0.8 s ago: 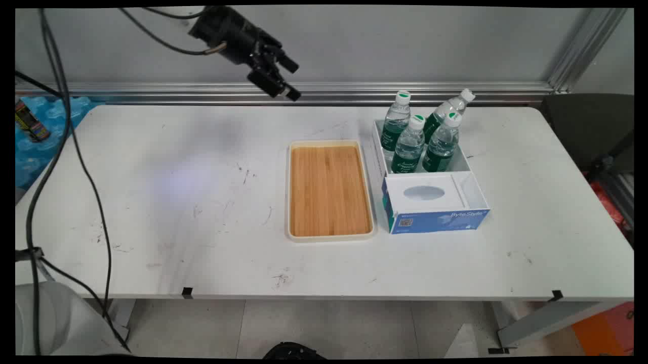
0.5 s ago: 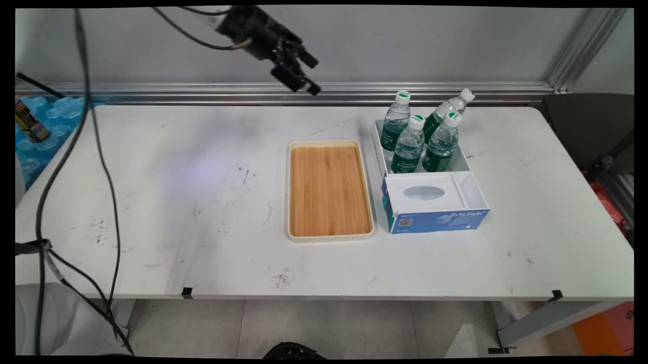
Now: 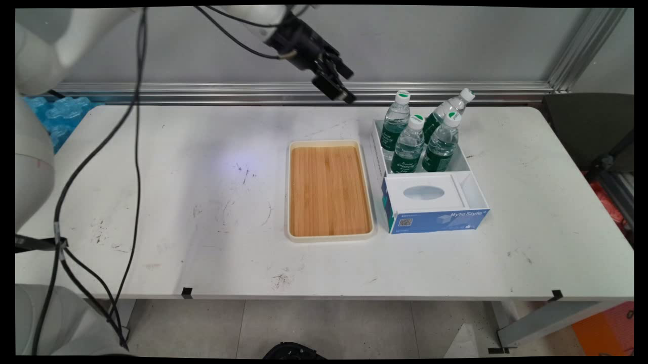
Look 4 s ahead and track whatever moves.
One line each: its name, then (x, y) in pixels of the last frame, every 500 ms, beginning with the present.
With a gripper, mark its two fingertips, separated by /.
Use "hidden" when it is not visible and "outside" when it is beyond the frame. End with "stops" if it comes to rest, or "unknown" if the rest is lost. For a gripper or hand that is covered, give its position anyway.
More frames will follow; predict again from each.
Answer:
clear water bottle with green label: (395, 126) (395, 126) (395, 126) (395, 126) (397, 116) (393, 89) (374, 82) (343, 95) (324, 103)
black robot gripper: (352, 100)/(350, 76) (373, 117)/(371, 93) (388, 125)/(386, 102) (400, 130)/(397, 108) (401, 119)/(398, 101) (398, 94)/(395, 77) (378, 87)/(375, 69) (346, 99)/(345, 82) (327, 107)/(326, 89)

